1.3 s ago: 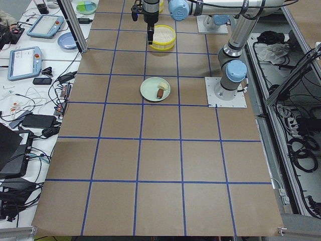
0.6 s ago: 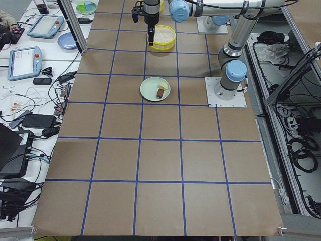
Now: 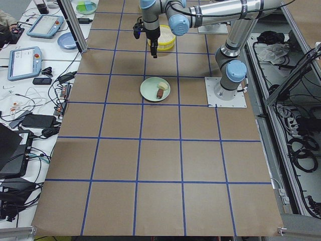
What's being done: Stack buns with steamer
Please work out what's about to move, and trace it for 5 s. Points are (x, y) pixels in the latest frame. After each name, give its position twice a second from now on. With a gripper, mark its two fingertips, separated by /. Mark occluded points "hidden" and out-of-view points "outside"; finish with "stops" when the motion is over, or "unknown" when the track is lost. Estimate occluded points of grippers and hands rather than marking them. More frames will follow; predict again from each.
pale cream bun: (163, 86) (163, 86) (163, 86) (163, 86) (163, 86) (163, 86) (161, 77) (157, 61) (153, 48) hidden hidden
yellow steamer tier: (151, 6) (151, 6) (151, 6) (151, 6) (152, 4) (154, 2) (154, 1) (154, 1) (155, 1) (156, 1) (157, 2)
robot's left gripper: (155, 57)/(156, 46) (156, 72)/(159, 60) (158, 80)/(163, 69) (159, 85)/(164, 74) (159, 89)/(164, 78) (161, 89)/(164, 83) (159, 84)/(160, 83) (151, 68)/(151, 67) (152, 43)/(152, 42) (157, 30)/(157, 30) (161, 36)/(161, 35)

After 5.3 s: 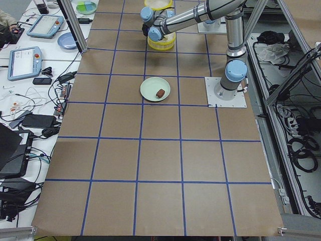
yellow steamer tier: (158, 3) (158, 4) (159, 5) (159, 7) (160, 14) (161, 20) (161, 26) (161, 27) stops
robot's left gripper: (164, 38)/(164, 37) (162, 41)/(161, 32) (161, 42)/(160, 31) (153, 43)/(152, 33) (145, 58)/(145, 49) (147, 80)/(150, 70) (155, 92)/(159, 81) (155, 95)/(159, 84) (155, 97)/(159, 86) (156, 97)/(160, 87) (158, 94)/(159, 92)
robot's right gripper: outside (160, 2)/(160, 1) (160, 2)/(160, 2) (160, 3)/(160, 3) (160, 9)/(160, 9) (161, 16)/(161, 15) (162, 19)/(162, 19) (162, 20)/(162, 20) stops

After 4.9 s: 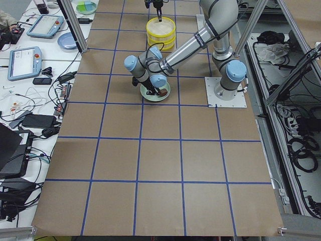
brown bun: (162, 92) (159, 85) (155, 77) (153, 66) (155, 51) (156, 36) (157, 26) hidden hidden (156, 32) (156, 31)
robot's left gripper: (158, 94)/(159, 91) (156, 90)/(156, 89) (151, 82)/(151, 82) (148, 68)/(148, 67) (149, 51)/(149, 50) (152, 38)/(152, 37) (155, 27)/(155, 26) (157, 24)/(157, 24) (159, 25)/(159, 24) (160, 27)/(158, 20) (153, 30)/(151, 18)
robot's right gripper: (162, 22)/(162, 22) (162, 23)/(162, 22) (160, 23)/(160, 18) (161, 23)/(160, 19) (161, 21)/(161, 21) (160, 21)/(160, 21) (160, 22)/(160, 21) (160, 22)/(160, 21) (160, 22)/(160, 22) (162, 24)/(161, 20) (158, 20)/(157, 13)

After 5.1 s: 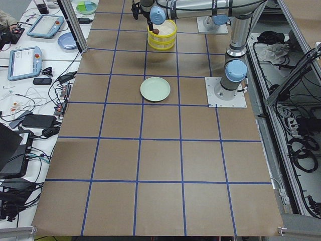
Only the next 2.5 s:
robot's left gripper: (152, 30)/(150, 19) (148, 35)/(148, 24) (150, 37)/(151, 27) (153, 40)/(154, 30) stops
robot's right gripper: (157, 18)/(156, 12) (151, 0)/outside outside outside stops

